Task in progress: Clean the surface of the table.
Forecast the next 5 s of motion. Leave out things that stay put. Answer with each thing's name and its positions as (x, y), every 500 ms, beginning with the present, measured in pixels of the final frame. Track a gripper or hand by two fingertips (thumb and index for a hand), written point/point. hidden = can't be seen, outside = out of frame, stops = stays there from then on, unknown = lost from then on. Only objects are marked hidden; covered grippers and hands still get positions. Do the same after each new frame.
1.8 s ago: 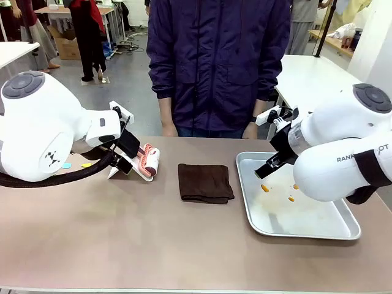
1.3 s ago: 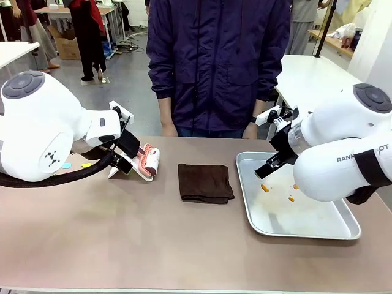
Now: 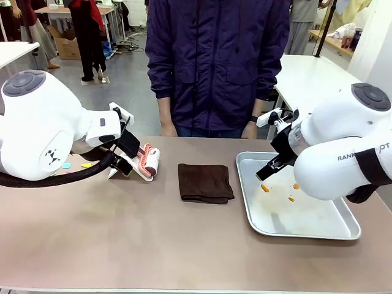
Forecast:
robot's left gripper: (128, 174)/(106, 160) (121, 174)/(95, 170) (75, 127)/(57, 143) (4, 119)/outside outside outside outside (29, 106)/(17, 125) (95, 119)/(78, 131) (121, 132)/(103, 141) (125, 132)/(108, 144)
robot's right gripper: (278, 162)/(258, 175) (286, 173)/(261, 174) (310, 156)/(294, 136) (365, 153)/(365, 122) (390, 160)/outside (388, 161)/outside (381, 158)/(382, 127) (326, 143)/(313, 121) (267, 146)/(245, 133) (236, 173)/(212, 165) (235, 177)/(211, 168)

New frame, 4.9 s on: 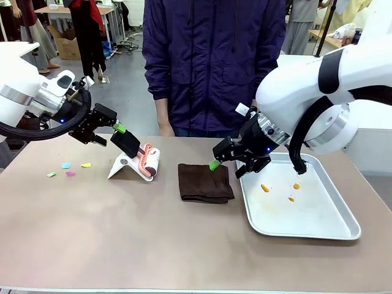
pink lint roller with black handle: (138, 152) (138, 152) (138, 152) (138, 152) (138, 152) (138, 152) (138, 152) (138, 152) (140, 150) (141, 149) (138, 142)
robot's left gripper: (125, 133)/(108, 144) (125, 132)/(108, 144) (127, 137)/(110, 148) (129, 135)/(113, 147) (131, 135)/(115, 148) (132, 134)/(116, 147) (132, 134)/(116, 147) (129, 140)/(125, 143) (130, 138)/(126, 141) stops
robot's right gripper: (235, 177)/(211, 168) (235, 178)/(211, 171) (232, 175)/(207, 175) (229, 178)/(204, 175) (229, 178)/(203, 177) (230, 180)/(204, 180) (230, 180)/(204, 180) (217, 182)/(216, 182) (217, 180)/(215, 180) stops

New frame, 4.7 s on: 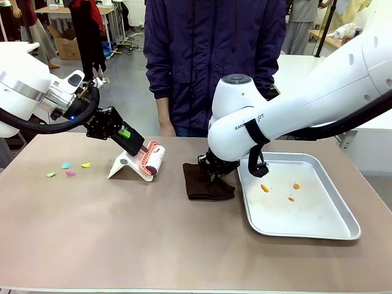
pink lint roller with black handle: (141, 149) (136, 137) (121, 125) (71, 118) (13, 133) (1, 146) stops
dark brown cloth: (208, 182) (207, 177) (202, 153) (222, 135) (292, 153) (356, 158) (378, 165) stops
hand on the left: (173, 143)/(169, 149) (173, 143)/(168, 149) (172, 143)/(168, 149) (172, 143)/(168, 149) (172, 143)/(168, 149) (173, 143)/(168, 149) (172, 143)/(168, 149) (172, 142)/(167, 148) (171, 140)/(167, 147) (126, 121)/(111, 123) (114, 122)/(93, 129)
robot's left gripper: (130, 137)/(126, 140) (129, 134)/(125, 137) (110, 111)/(107, 115) (36, 99)/(38, 107) outside outside outside stops
robot's right gripper: (216, 180)/(213, 179) (216, 178)/(213, 177) (203, 141)/(200, 139) (223, 116)/(223, 113) (298, 136)/(298, 133) (382, 146)/(383, 142) outside stops

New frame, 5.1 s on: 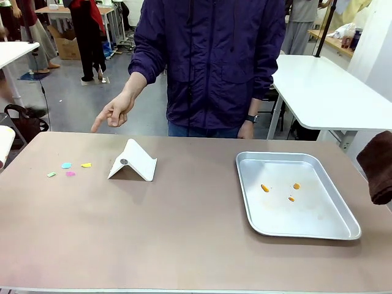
pink lint roller with black handle: (1, 146) (2, 149) (5, 159) (12, 165) (14, 169) (17, 171) (25, 168) (39, 165) (49, 162) (59, 160) (68, 157)
hand on the left: (114, 124)/(92, 132) (114, 124)/(93, 132) (115, 124)/(93, 132) (115, 125)/(94, 133) (115, 126)/(94, 134) (114, 127)/(94, 134) (118, 124)/(101, 132) (146, 124)/(140, 129) (156, 143)/(151, 150) (151, 150)/(146, 156) (155, 145)/(150, 151)
hand on the right: (239, 142)/(242, 149) (239, 142)/(242, 149) (239, 142)/(242, 149) (239, 142)/(242, 149) (238, 143)/(241, 149) (237, 143)/(240, 149) (233, 143)/(236, 150) (228, 143)/(232, 150) (230, 142)/(233, 149) (234, 147)/(237, 153) (235, 146)/(238, 153)
robot's left gripper: outside outside outside outside outside outside (1, 163)/outside (19, 158)/(16, 164) (32, 154)/(29, 160) (43, 153)/(41, 158) (55, 154)/(52, 159)

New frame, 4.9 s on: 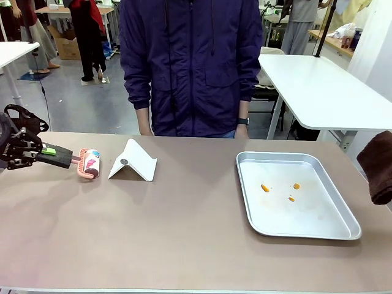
pink lint roller with black handle: (70, 160) (58, 148) (24, 137) (2, 137) (0, 141) stops
dark brown cloth: (379, 166) (379, 166) (379, 166) (379, 166) (379, 166) (379, 166) (375, 166) (356, 167) (326, 185) (319, 189) (312, 192)
hand on the left: (153, 145)/(148, 151) (163, 143)/(159, 150) (172, 142)/(167, 148) stops
robot's left gripper: (54, 154)/(52, 159) (48, 151)/(46, 156) outside outside outside stops
robot's right gripper: outside outside outside outside outside outside outside (362, 155)/(362, 152) (326, 172)/(326, 172) (323, 180)/(320, 179) (309, 181)/(307, 180)

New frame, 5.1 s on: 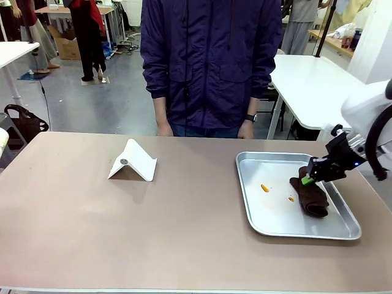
dark brown cloth: (311, 192) (303, 194) (295, 195) (273, 196) (273, 196) (285, 192) (298, 188) (305, 157) (352, 140) (384, 150) (385, 157)
robot's right gripper: (305, 184)/(303, 183) (296, 190)/(294, 189) (281, 193)/(279, 192) (258, 193)/(257, 192) (260, 192)/(259, 191) (281, 184)/(280, 183) (295, 179)/(294, 178) (308, 144)/(308, 141) (361, 120)/(365, 117) outside outside

